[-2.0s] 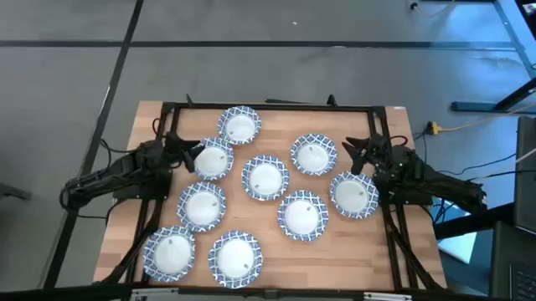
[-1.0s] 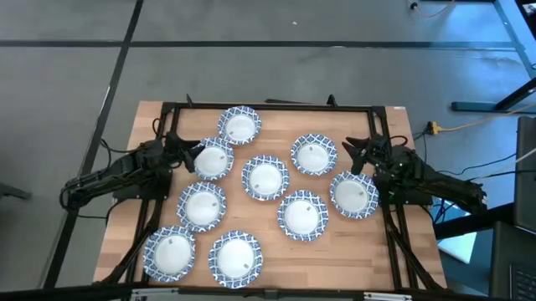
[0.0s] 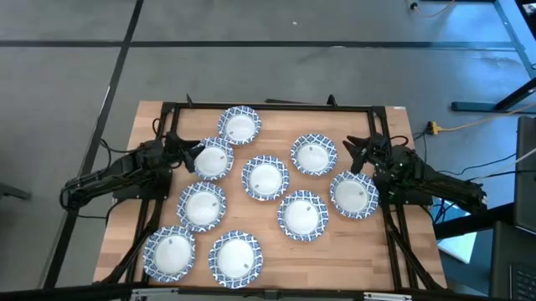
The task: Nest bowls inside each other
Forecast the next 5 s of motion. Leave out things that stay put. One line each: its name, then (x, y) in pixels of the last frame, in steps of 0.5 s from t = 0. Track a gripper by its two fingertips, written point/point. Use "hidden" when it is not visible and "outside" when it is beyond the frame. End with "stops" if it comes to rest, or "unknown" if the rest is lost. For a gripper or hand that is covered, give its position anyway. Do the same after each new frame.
robot's right gripper: (344, 142)/(347, 137) (344, 142)/(348, 137) (345, 139)/(349, 134) (346, 137)/(350, 132) (344, 140)/(350, 131) (344, 142)/(348, 133) (338, 146)/(344, 134) (322, 165)/(326, 154) (317, 181)/(319, 168) (315, 179)/(317, 168) (313, 173)/(314, 172)

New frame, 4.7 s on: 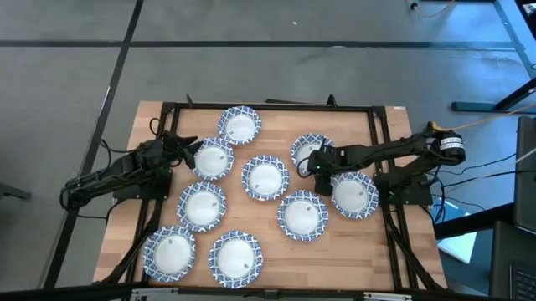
blue patterned paper bowl: (314, 155) (303, 150) (293, 145) (275, 160) (271, 169) stops
robot's right gripper: (314, 177)/(315, 169) (313, 173)/(313, 173) (301, 162)/(301, 161) (284, 176)/(284, 176) (277, 184)/(277, 183) (277, 186)/(277, 182) (294, 187)/(294, 177) (305, 194)/(306, 185) (306, 199)/(307, 190) (306, 197)/(306, 193) (306, 196)/(306, 195)

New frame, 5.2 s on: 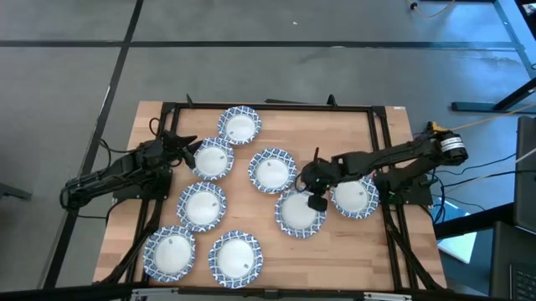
blue patterned paper bowl: (300, 212) (281, 176) (276, 173) (273, 171) stops
robot's right gripper: (306, 191)/(306, 190) (291, 156)/(292, 155) (287, 150)/(287, 150) (284, 152)/(285, 152) (283, 155)/(285, 149) (303, 165)/(305, 157) (339, 173)/(343, 166) (355, 175)/(362, 169) (352, 174)/(359, 169) (331, 190)/(337, 186) (332, 201)/(337, 196)

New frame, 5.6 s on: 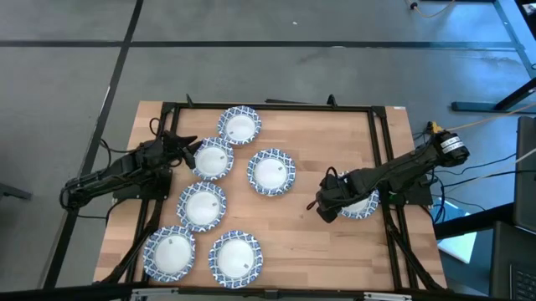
blue patterned paper bowl: (354, 195) (354, 195) (354, 195) (354, 195) (352, 195) (345, 191) (329, 180) (305, 166) (275, 153) (269, 164) (268, 172)
robot's right gripper: (332, 205)/(336, 201) (330, 209)/(338, 200) (345, 218)/(349, 205) (358, 222)/(360, 208) (356, 221)/(357, 215) (354, 215)/(354, 215) (334, 202)/(334, 202) (318, 185)/(318, 185) (285, 170)/(285, 170) (280, 180)/(280, 180) (280, 188)/(280, 186)

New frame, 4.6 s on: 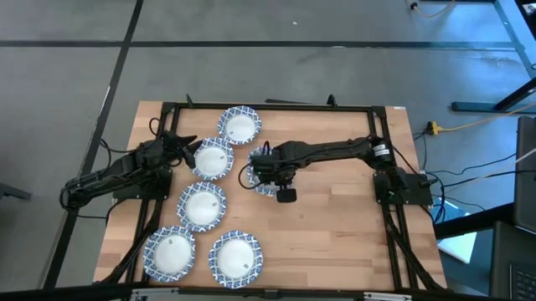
robot's left gripper: (197, 137)/(202, 141) (197, 137)/(202, 141) (197, 137)/(202, 141) (198, 137)/(202, 142) (198, 137)/(202, 142) (206, 138)/(210, 144) (218, 131)/(222, 138) (231, 126)/(235, 133) (237, 125)/(241, 135) (239, 129)/(244, 140) (239, 137)/(242, 148)
robot's right gripper: (280, 181)/(280, 181) (281, 189)/(280, 186) (280, 185)/(279, 177) (280, 164)/(280, 155) (298, 155)/(300, 147) (301, 146)/(304, 139) stops

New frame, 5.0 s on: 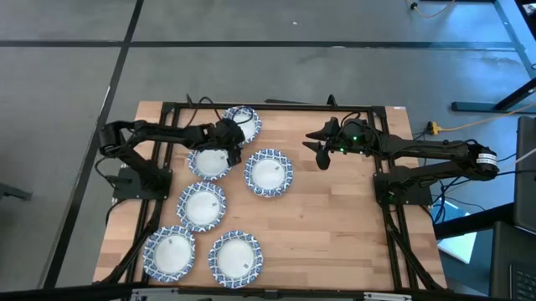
blue patterned paper bowl: (240, 125) (240, 125) (239, 125) (237, 125) (235, 124) (235, 123) (243, 125) (254, 136) (269, 147) (274, 163) (267, 167)
robot's left gripper: (239, 137)/(242, 148) (239, 137)/(242, 147) (241, 141)/(242, 147) (239, 139)/(241, 144) (239, 140)/(240, 143) (239, 140)/(240, 142) (246, 136)/(246, 137) (253, 144)/(253, 144) (266, 157)/(266, 157) (273, 177)/(273, 177) (270, 179)/(270, 179)
robot's right gripper: (303, 143)/(306, 136) (303, 143)/(306, 136) (304, 145)/(307, 138) (304, 145)/(307, 138) (304, 145)/(307, 138) (304, 145)/(307, 138) (304, 145)/(307, 138) (309, 144)/(313, 137) (313, 148)/(316, 141) (315, 152)/(318, 145) (315, 154)/(318, 147)

